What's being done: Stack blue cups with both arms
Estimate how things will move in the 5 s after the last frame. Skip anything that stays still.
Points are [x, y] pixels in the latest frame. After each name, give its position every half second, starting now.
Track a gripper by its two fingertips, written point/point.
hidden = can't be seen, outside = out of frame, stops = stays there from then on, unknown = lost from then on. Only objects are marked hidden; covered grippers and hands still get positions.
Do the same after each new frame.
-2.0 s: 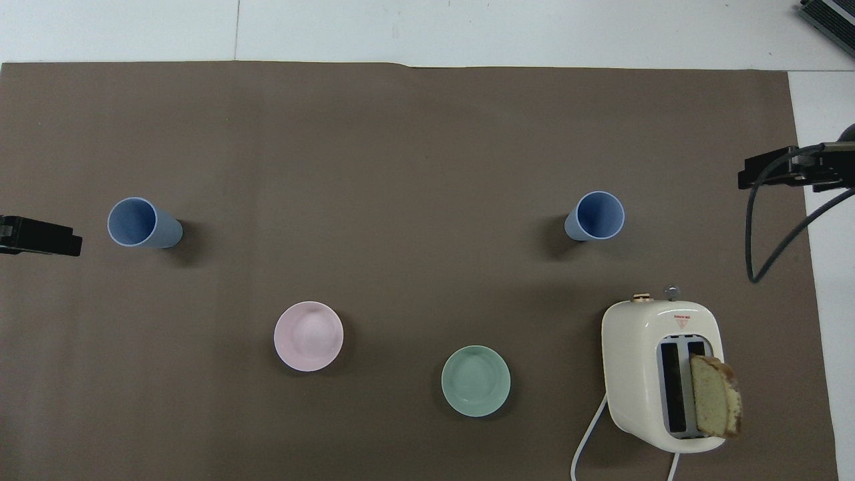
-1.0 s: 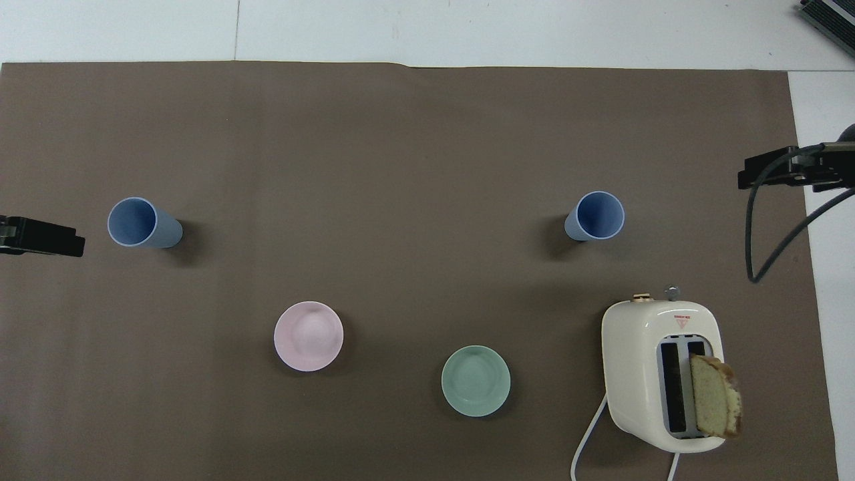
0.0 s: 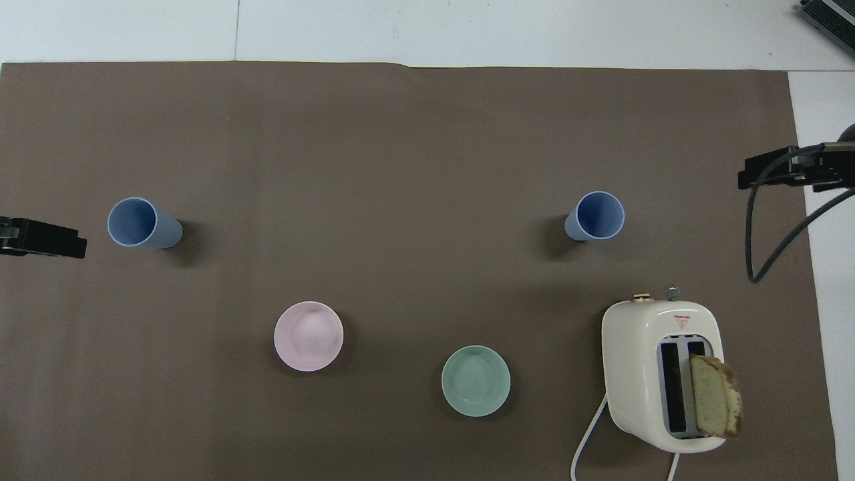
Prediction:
blue cup: [144, 223] [144, 223] [144, 223] [144, 223] [144, 223] [144, 223] [145, 223] [147, 215] [143, 192] [242, 185] [343, 193]
robot's left gripper: [75, 247]/outside [74, 246]/outside [68, 246]/outside [63, 221]/outside [84, 202]/[25, 210] [116, 209]/[63, 219] [123, 213]/[87, 220] [115, 216]/[113, 216] [104, 195]/[102, 196] [206, 185]/[204, 187] [321, 199]/[319, 201]

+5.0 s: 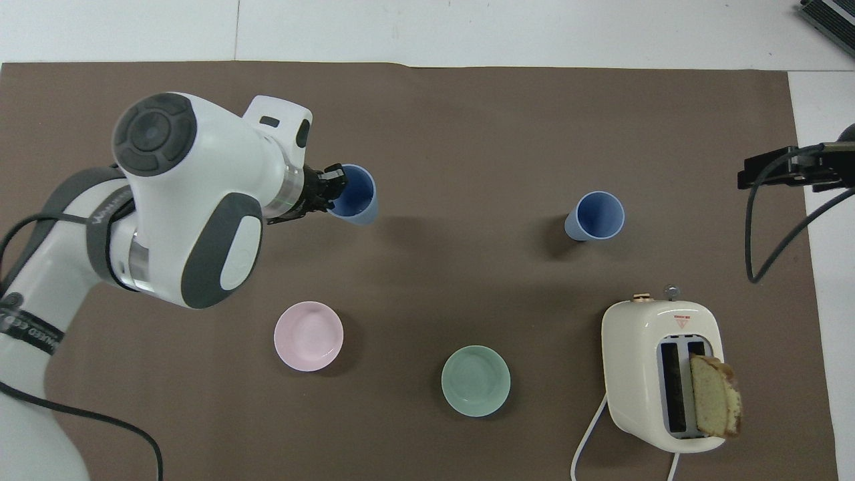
blue cup: [351, 194] [392, 222] [393, 230] [393, 239] stops
blue cup: [594, 216] [594, 216] [594, 216] [594, 216] [594, 216] [594, 216] [594, 216] [594, 216] [595, 216] [596, 211] [586, 194]
robot's left gripper: [329, 201]/[327, 202] [373, 231]/[371, 232] [372, 235]/[370, 236] [372, 237]/[368, 239] [377, 221]/[335, 237] [287, 198]/[232, 213] [209, 204]/[149, 212] [144, 230]/[74, 229] [111, 238]/[38, 236] [74, 242]/outside [71, 242]/outside
robot's right gripper: [815, 182]/[744, 180] [820, 183]/[749, 180] [820, 183]/[749, 180] [820, 183]/[749, 180] [786, 192]/[721, 188] [712, 200]/[657, 197] [669, 210]/[619, 208] [651, 215]/[604, 213] [635, 216]/[603, 215] [618, 216]/[616, 215] [618, 195]/[615, 195]

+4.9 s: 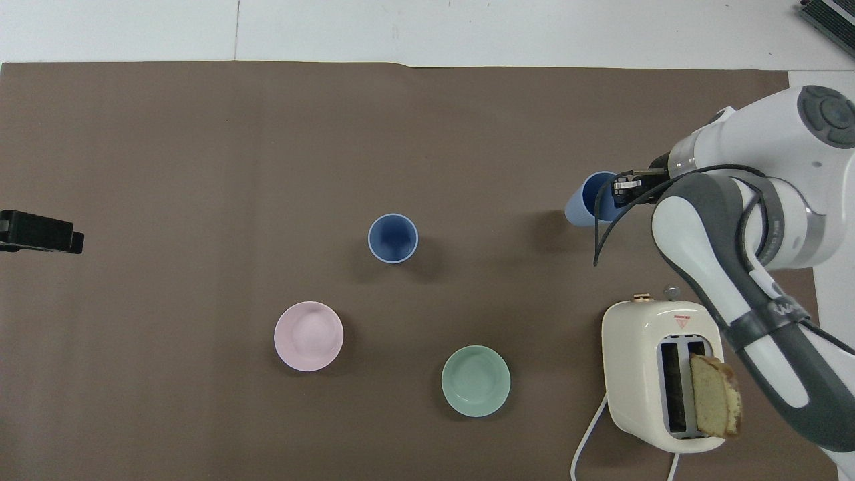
blue cup: [597, 199] [538, 174] [479, 182] [427, 195] [394, 218] [393, 222] [393, 230] stops
robot's right gripper: [620, 202]/[618, 202] [563, 180]/[560, 180] [507, 189]/[504, 189] [455, 203]/[452, 203] [423, 225]/[420, 225] [422, 227]/[419, 226] [422, 233]/[419, 233] [422, 238]/[419, 237] [429, 238]/[410, 236] [447, 235]/[406, 230] [532, 212]/[474, 206]

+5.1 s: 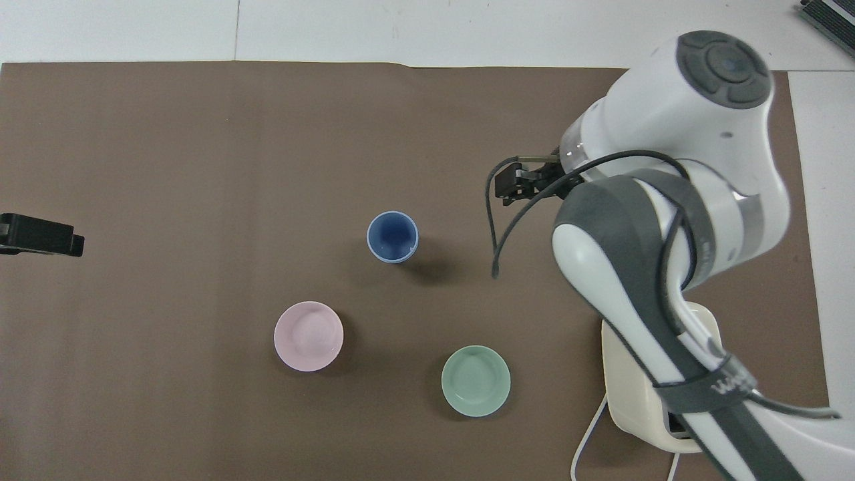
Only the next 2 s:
robot's right gripper: [565, 204]/[507, 200] [727, 185]/[665, 184] [797, 189]/[727, 192] [842, 198]/[766, 198] [847, 199]/[771, 198]

